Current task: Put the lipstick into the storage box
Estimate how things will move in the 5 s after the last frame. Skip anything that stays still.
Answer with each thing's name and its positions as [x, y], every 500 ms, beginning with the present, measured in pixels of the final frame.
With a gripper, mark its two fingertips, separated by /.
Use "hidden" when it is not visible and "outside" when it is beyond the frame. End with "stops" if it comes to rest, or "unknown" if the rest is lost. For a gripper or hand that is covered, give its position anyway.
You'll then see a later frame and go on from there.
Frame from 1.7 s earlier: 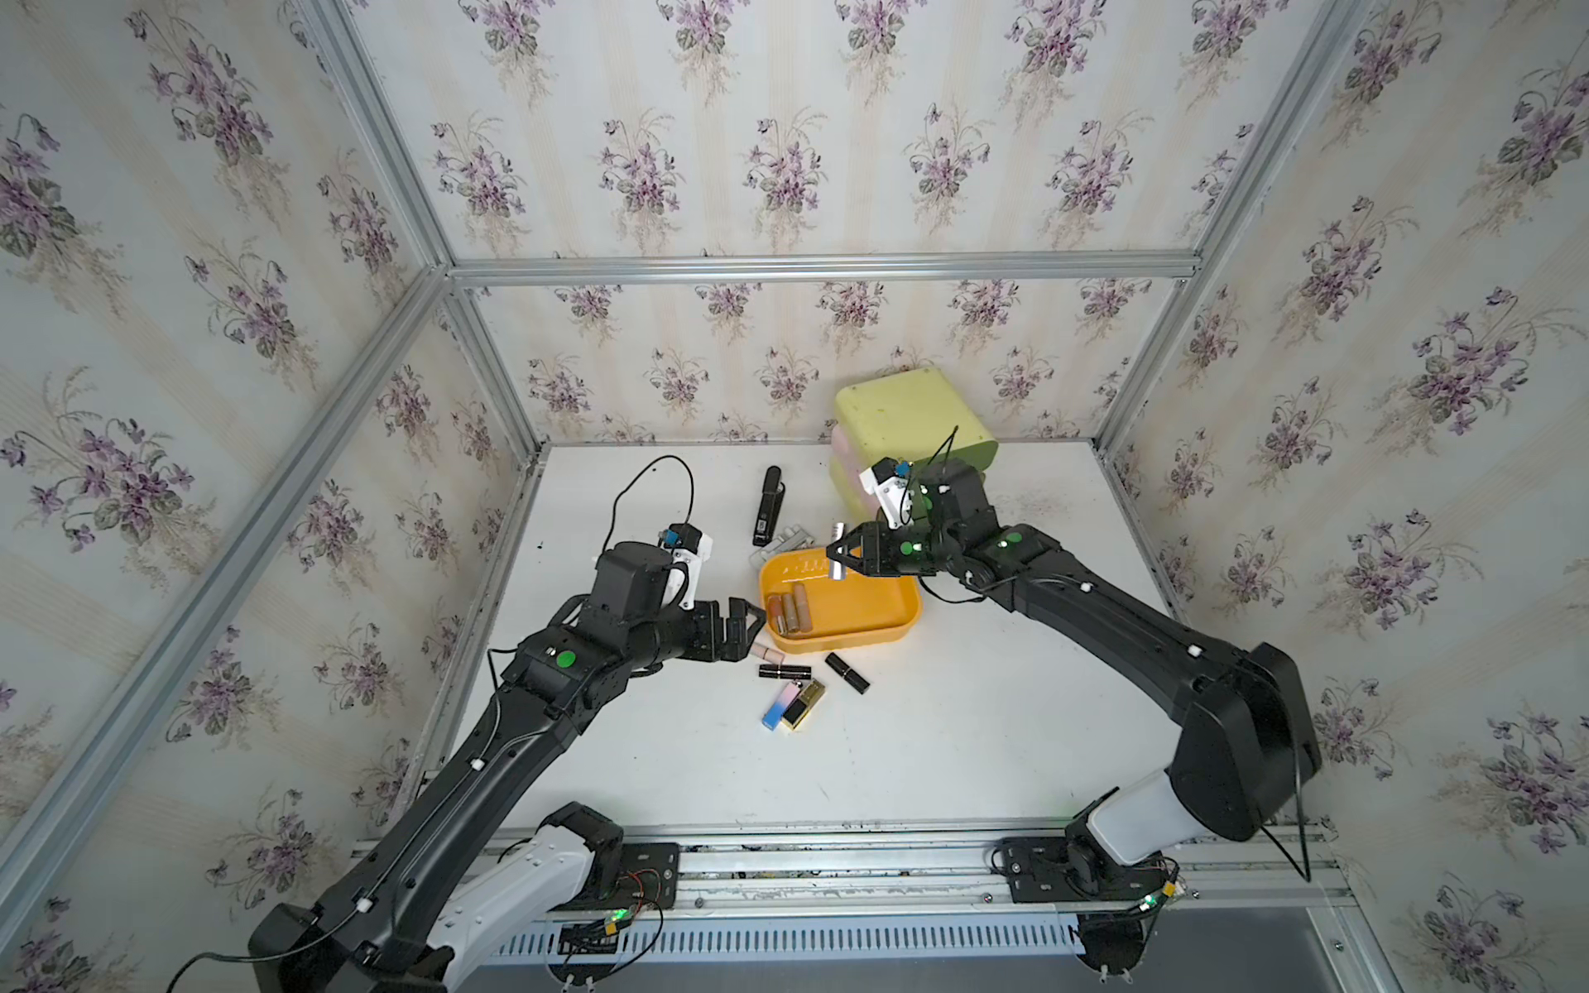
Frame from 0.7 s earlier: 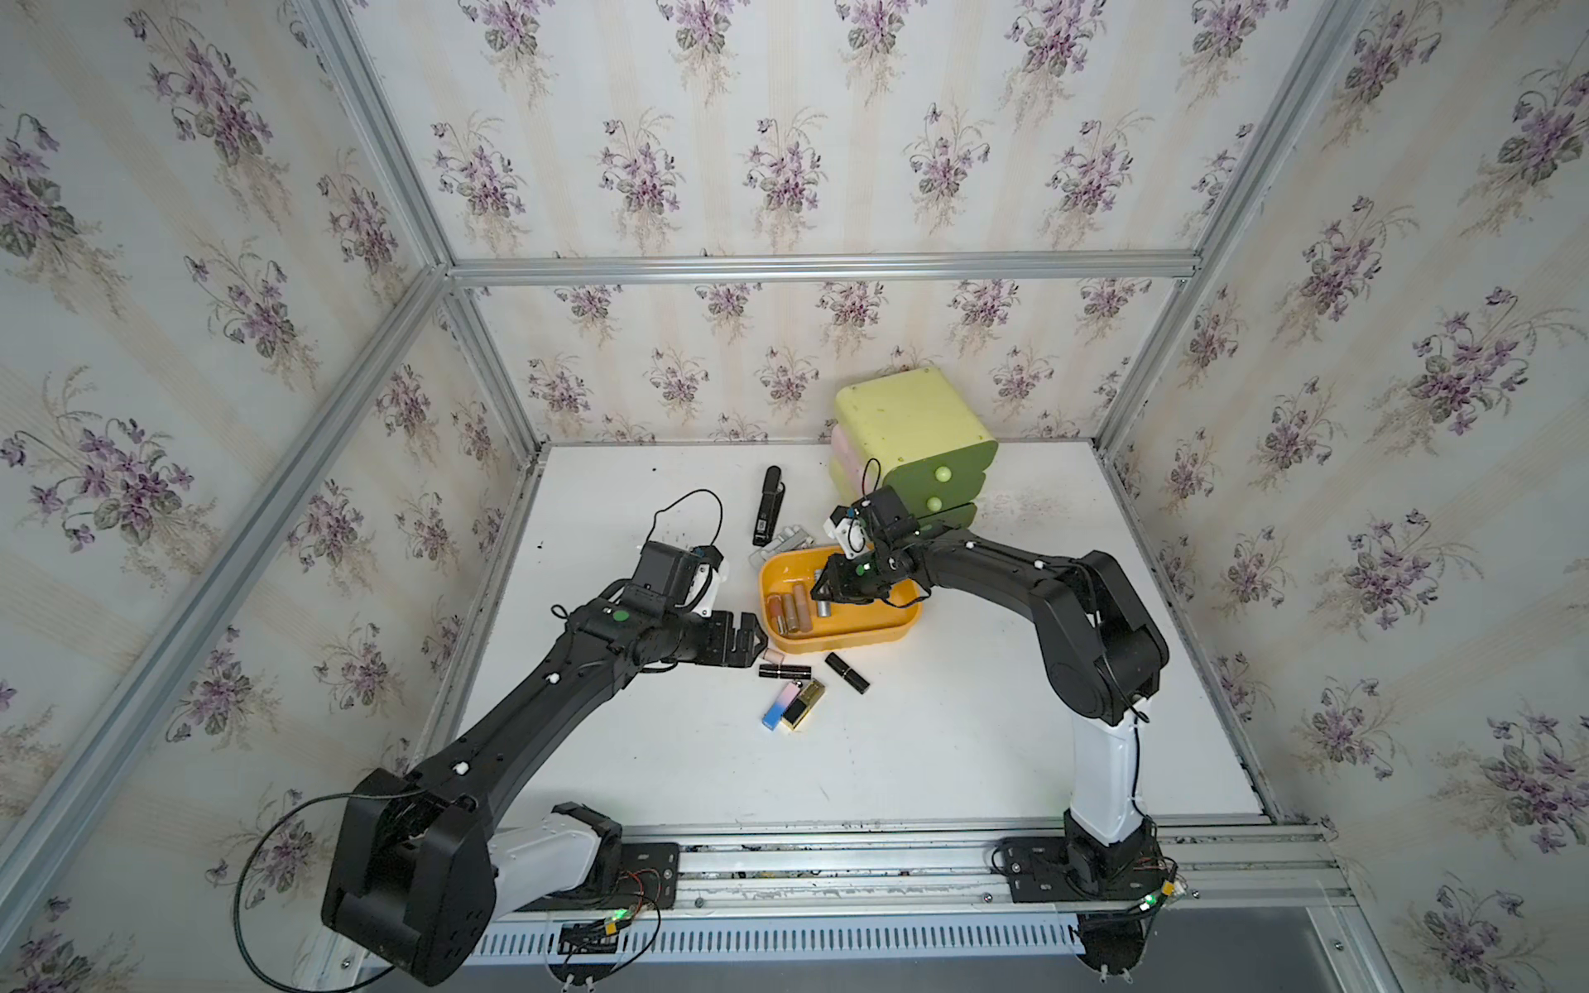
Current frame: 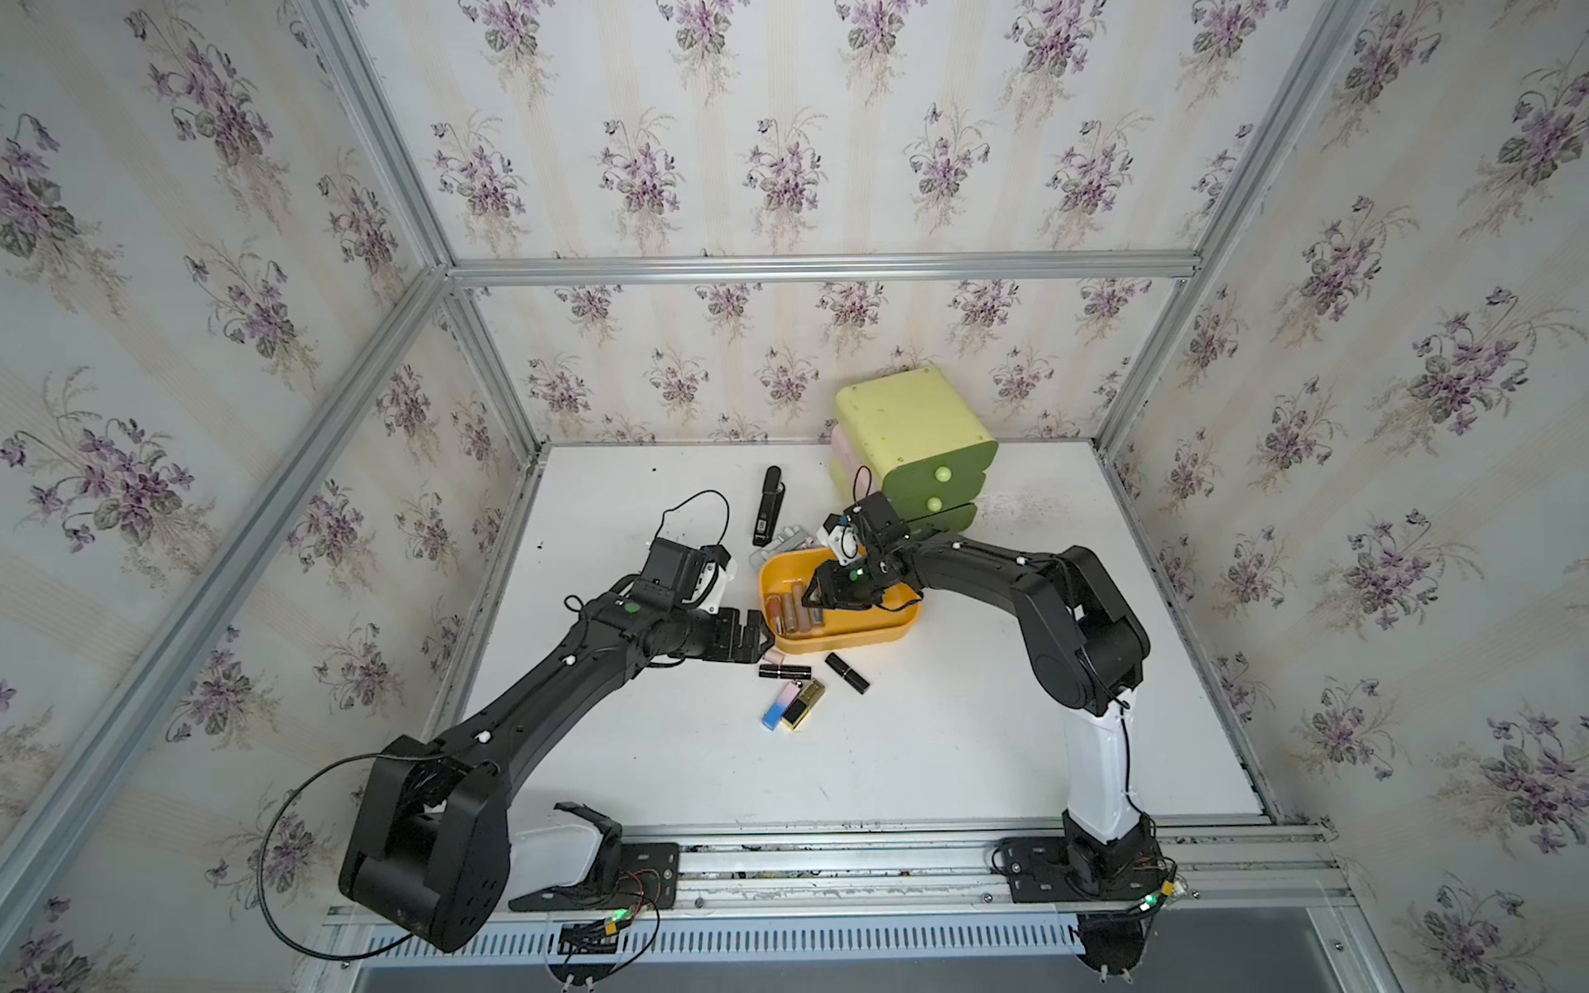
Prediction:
black lipstick: [847, 673] [847, 673] [847, 673] [847, 673] [847, 673] [847, 673] [847, 673] [847, 673] [843, 671] [844, 656] [845, 631]
robot's left gripper: [718, 638]/[772, 640] [729, 653]/[782, 656] [736, 692]/[791, 699] [732, 695]/[788, 703] [731, 695]/[787, 705] [729, 694]/[785, 703] [728, 694]/[785, 704] [727, 695]/[784, 705] [730, 676]/[787, 683] [740, 648]/[791, 649] [768, 619]/[806, 617]
robot's right gripper: [803, 601]/[823, 603] [816, 577]/[840, 576] [851, 643]/[882, 637] [842, 672]/[874, 660] [837, 681]/[866, 667] [842, 688]/[868, 675] [843, 689]/[864, 678] [847, 687]/[858, 681] [842, 686]/[853, 680] [843, 673]/[853, 668] [867, 620]/[874, 619]

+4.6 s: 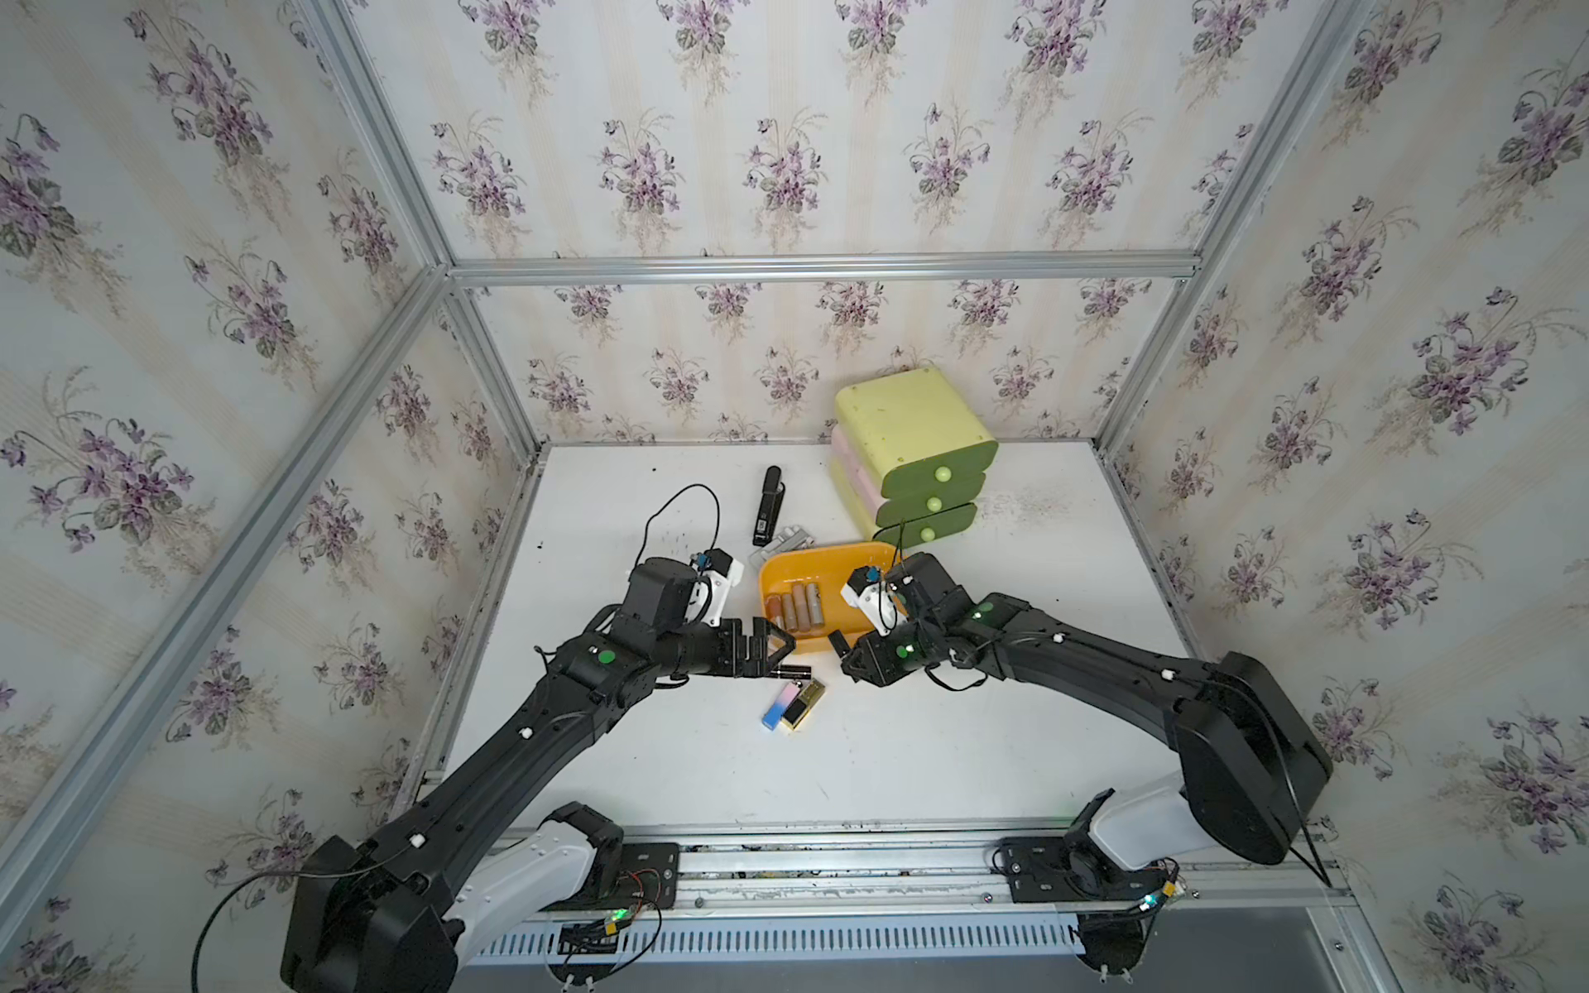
black lipstick: [844, 653] [845, 626] [846, 598] [847, 571] [848, 574] [848, 576] [839, 580] [837, 590] [837, 601] [837, 610] [850, 611]
robot's left gripper: [743, 642]/[793, 643] [775, 612]/[811, 609] [795, 593]/[830, 593] [816, 564]/[842, 561] [833, 555]/[852, 552] [840, 557]/[852, 555] [837, 562]/[844, 561] [832, 579]/[841, 579] [839, 587]/[848, 587] [833, 601]/[844, 602] [828, 603]/[847, 604]
robot's right gripper: [845, 668]/[855, 663] [863, 614]/[869, 613] [849, 590]/[853, 590] [847, 584]/[850, 584] [844, 583]/[847, 582] [843, 583]/[847, 583] [839, 571]/[849, 572] [873, 549]/[897, 547] [905, 588]/[939, 577] stops

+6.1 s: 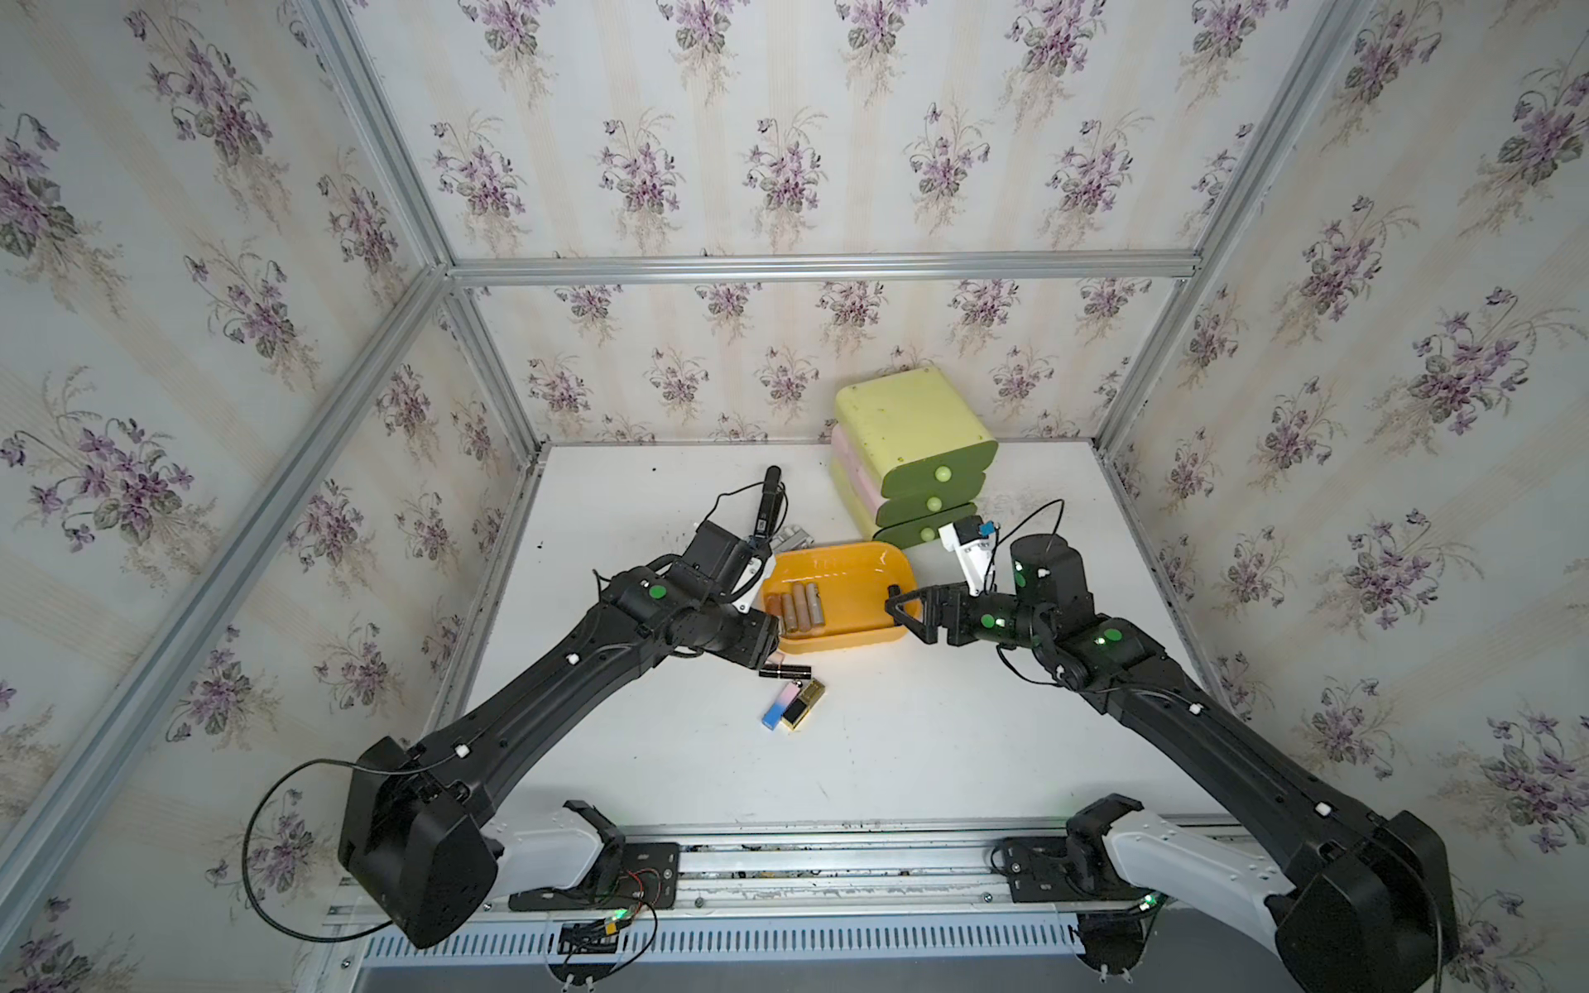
blue and pink lipstick: [780, 705] [780, 705] hidden hidden hidden hidden hidden hidden hidden [794, 663] [814, 637]
robot's left gripper: [739, 631]/[776, 645] [735, 688]/[772, 702] [735, 740]/[769, 755] [753, 720]/[781, 734] [756, 725]/[783, 741] [753, 716]/[778, 730] [759, 712]/[774, 721] [757, 718]/[766, 724] [748, 690]/[758, 694] [778, 684]/[787, 687] [826, 652]/[832, 655]
robot's right gripper: [886, 606]/[920, 600] [883, 629]/[920, 626] [885, 634]/[923, 632] [891, 633]/[929, 631] [907, 621]/[946, 622] [905, 618]/[944, 618] [904, 619]/[943, 618] [902, 617]/[940, 617] [899, 616]/[935, 616] [876, 631]/[894, 627] [858, 644]/[856, 627]

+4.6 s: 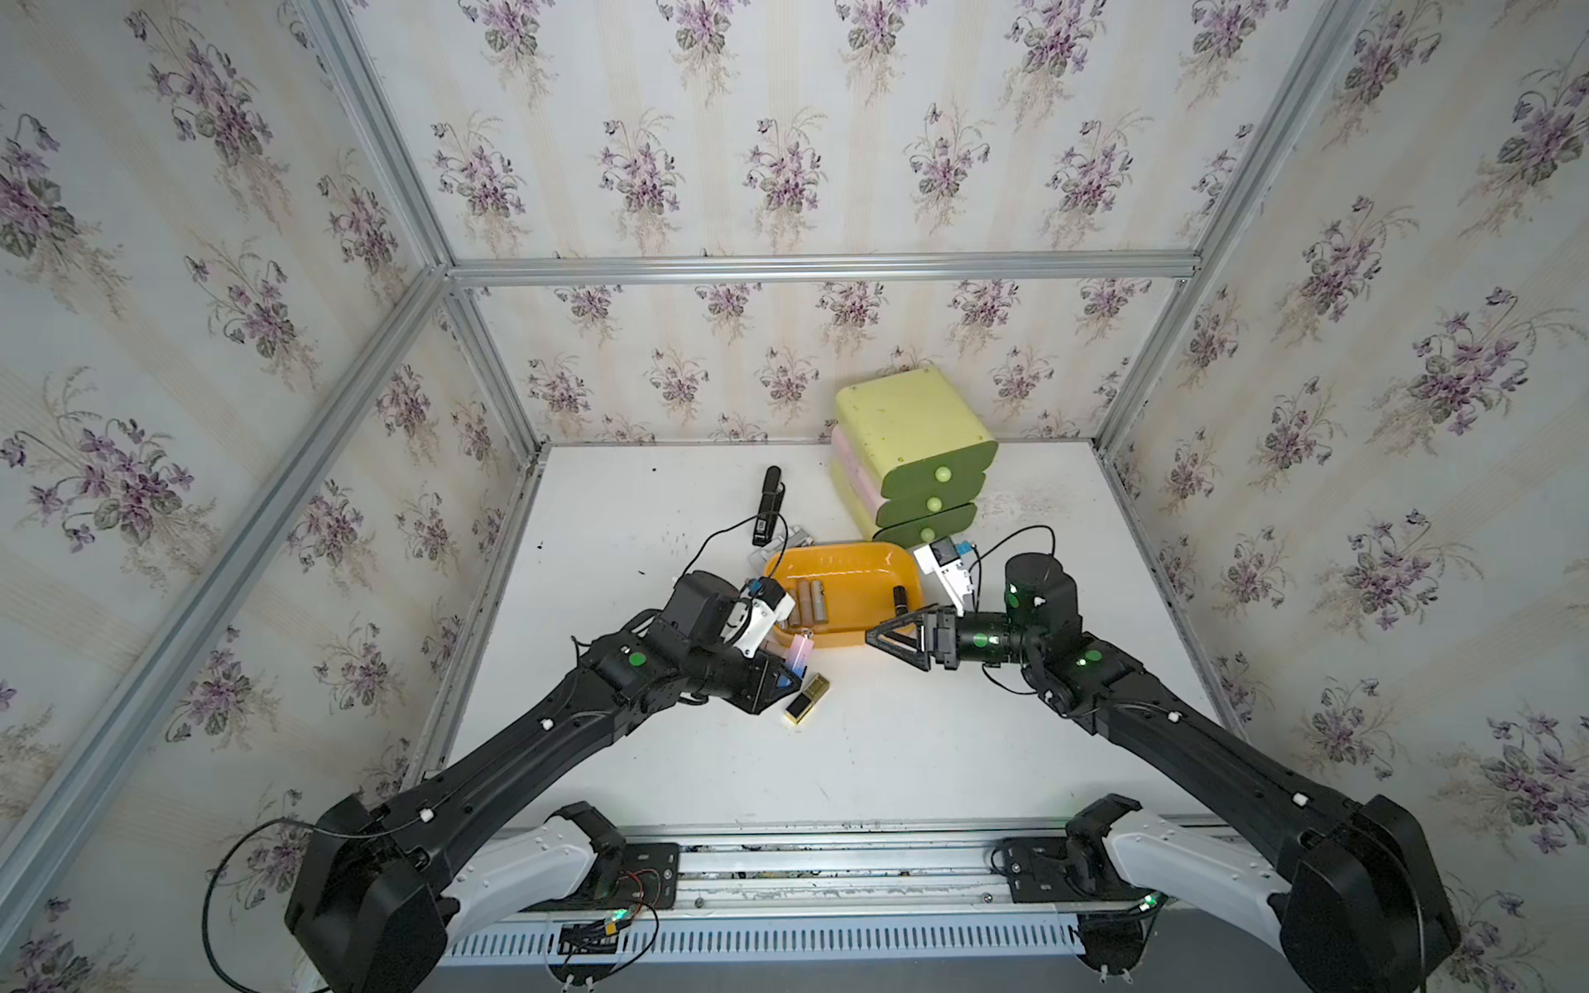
blue and pink lipstick: [794, 663] [819, 630] [834, 612] [834, 614] [834, 616] [834, 618] [828, 587] stops
robot's left gripper: [791, 681]/[799, 685] [831, 645]/[836, 648] [835, 634]/[839, 636] [834, 638]/[838, 641] [836, 640]/[839, 643] [832, 637]/[843, 647] [742, 587]/[787, 606] [682, 642]/[744, 647] [680, 661]/[742, 669] stops
robot's right gripper: [867, 636]/[880, 629] [856, 642]/[853, 625] [845, 635]/[839, 618] [835, 613]/[840, 599] [833, 616]/[831, 606] [828, 615]/[827, 611] [823, 582]/[827, 579] [824, 573]/[835, 572] [831, 592]/[842, 591] [823, 586]/[836, 585] [819, 578]/[842, 577]

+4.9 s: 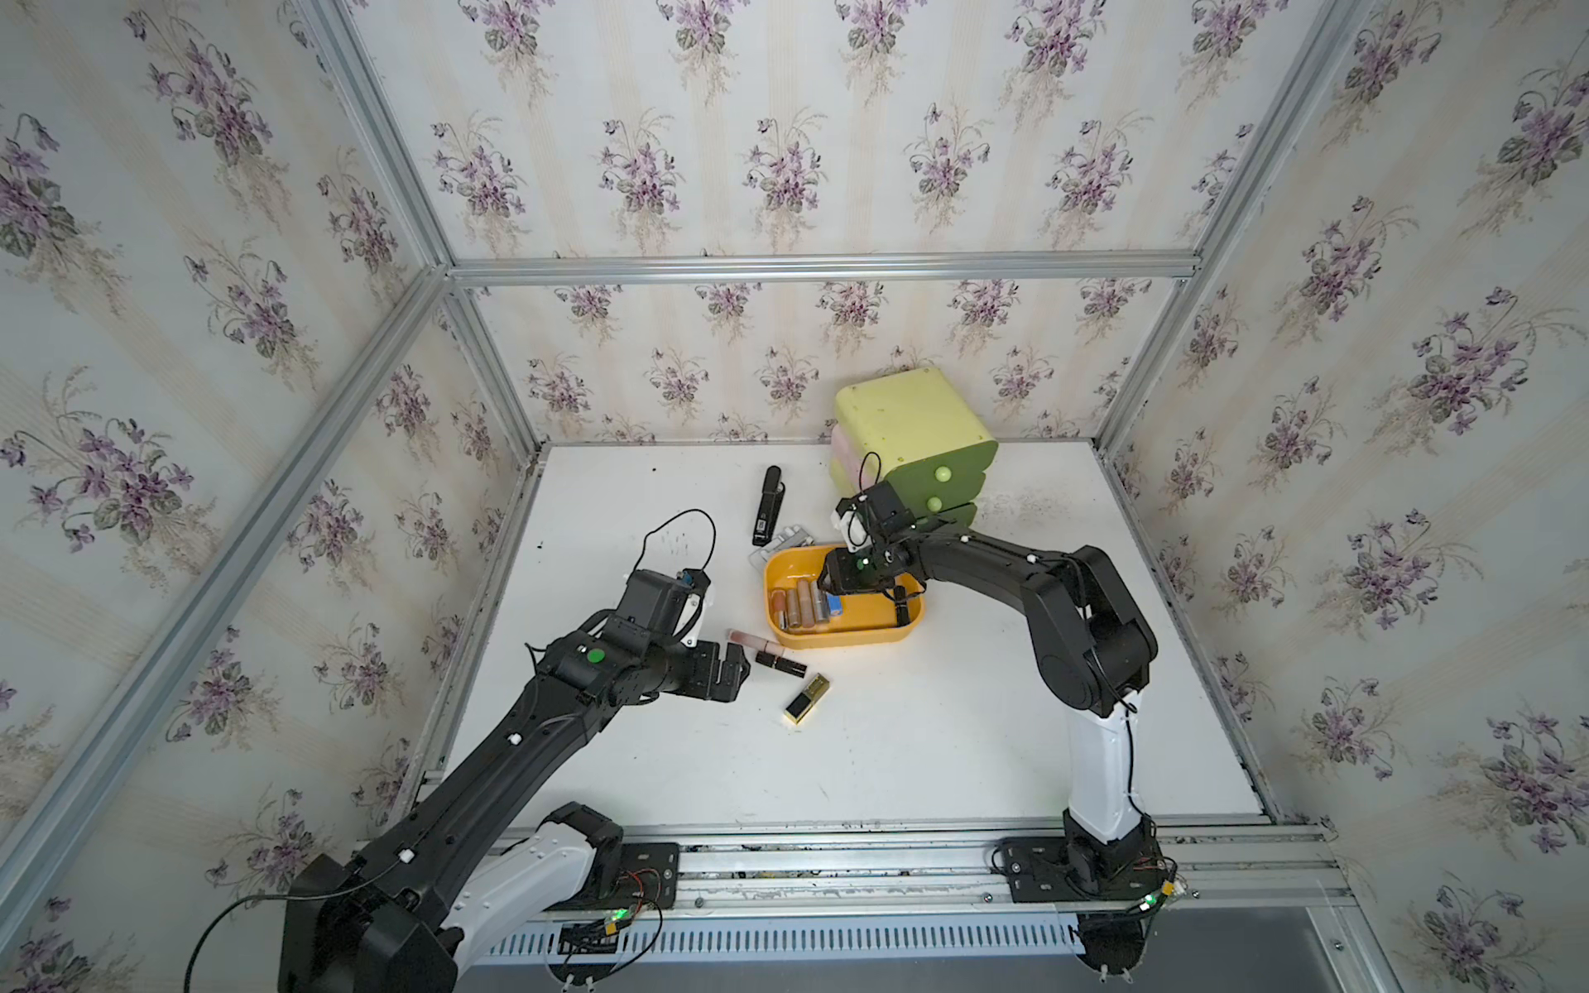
gold and black lipstick: [807, 700] [807, 700] [807, 700] hidden hidden hidden hidden hidden hidden [819, 648] [826, 626]
robot's left gripper: [687, 660]/[747, 670] [712, 669]/[769, 687] [748, 697]/[798, 729] [777, 702]/[817, 731] [785, 709]/[814, 732] [786, 712]/[808, 729] [779, 703]/[806, 722] [786, 707]/[800, 718] [791, 710]/[802, 718] [806, 679]/[817, 685] [823, 637]/[831, 641]
robot's right gripper: [819, 584]/[842, 583] [834, 586]/[860, 583] [886, 603]/[911, 605] [899, 611]/[922, 614] [904, 614]/[926, 618] [903, 612]/[926, 616] [902, 613]/[924, 616] [902, 612]/[924, 616] [901, 614]/[922, 617] [897, 605]/[916, 609] [889, 585]/[891, 583]

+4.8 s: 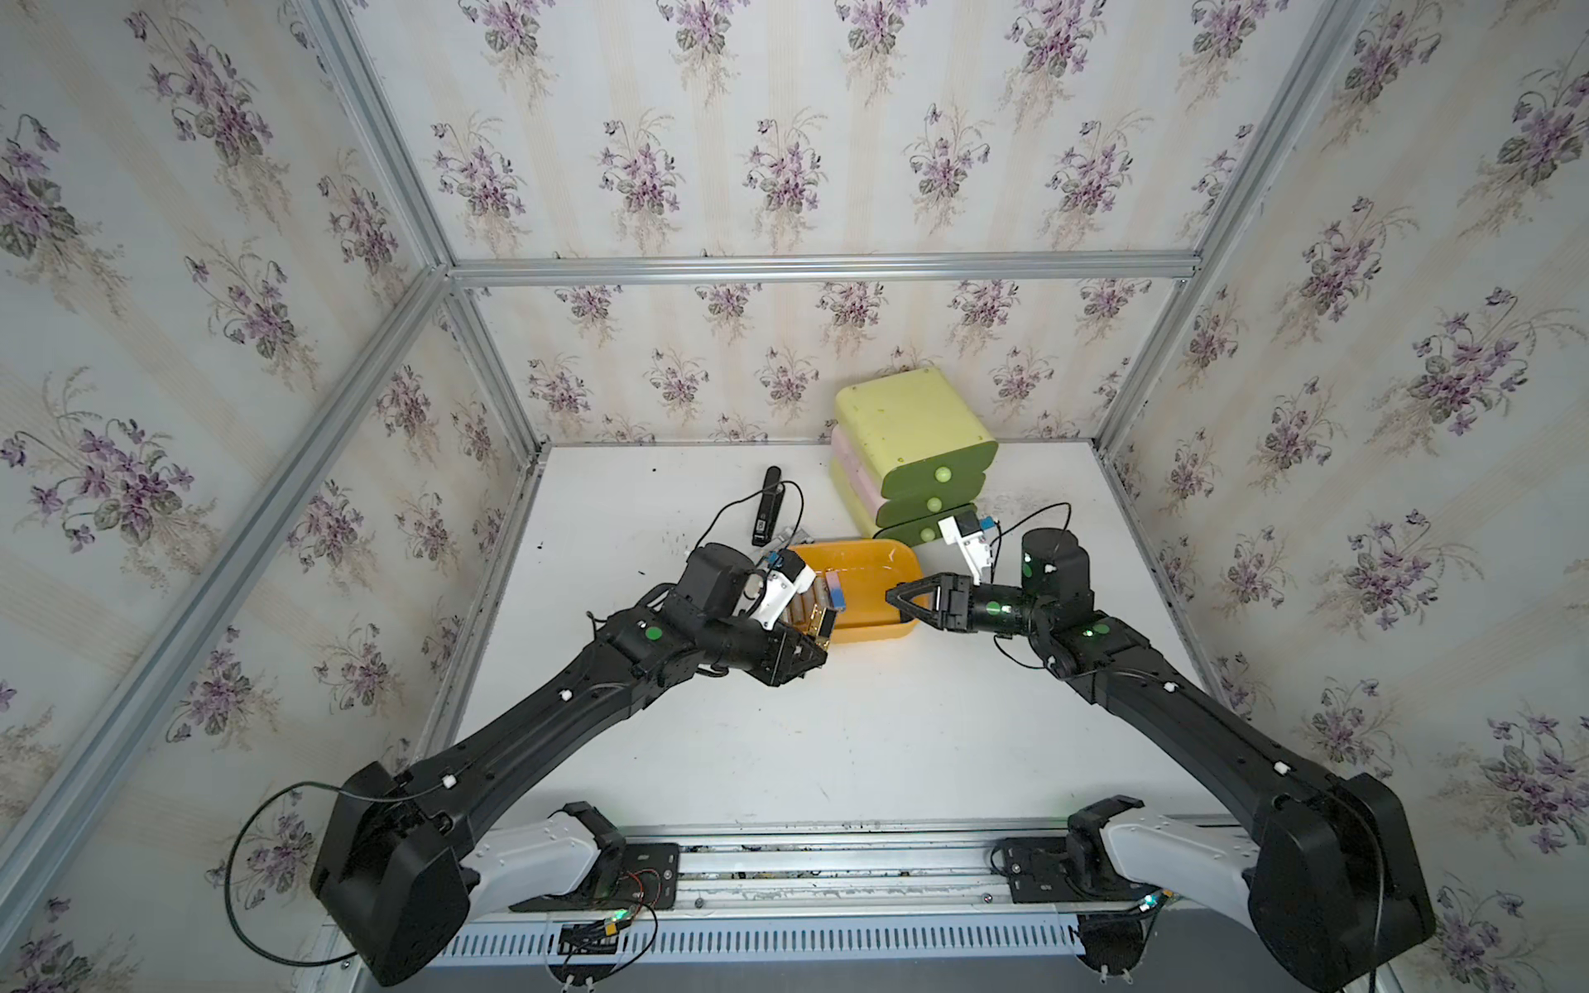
gold and black lipstick: [824, 633] [828, 619] [832, 605] [835, 598] [836, 598] [835, 598] [840, 581] [847, 559] [854, 576] stops
robot's left gripper: [816, 653]/[825, 657] [833, 625]/[839, 629] [836, 619]/[841, 623] [835, 620]/[841, 624] [836, 621]/[840, 625] [818, 608]/[838, 622] [716, 594]/[771, 611] [683, 636]/[746, 647] [684, 653]/[745, 666] stops
robot's right gripper: [887, 595]/[899, 598] [885, 588]/[879, 580] [849, 590]/[840, 580] [826, 601]/[816, 592] [823, 596]/[819, 592] [824, 596]/[820, 592] [820, 554]/[824, 553] [832, 555]/[844, 555] [839, 572]/[851, 571] stops

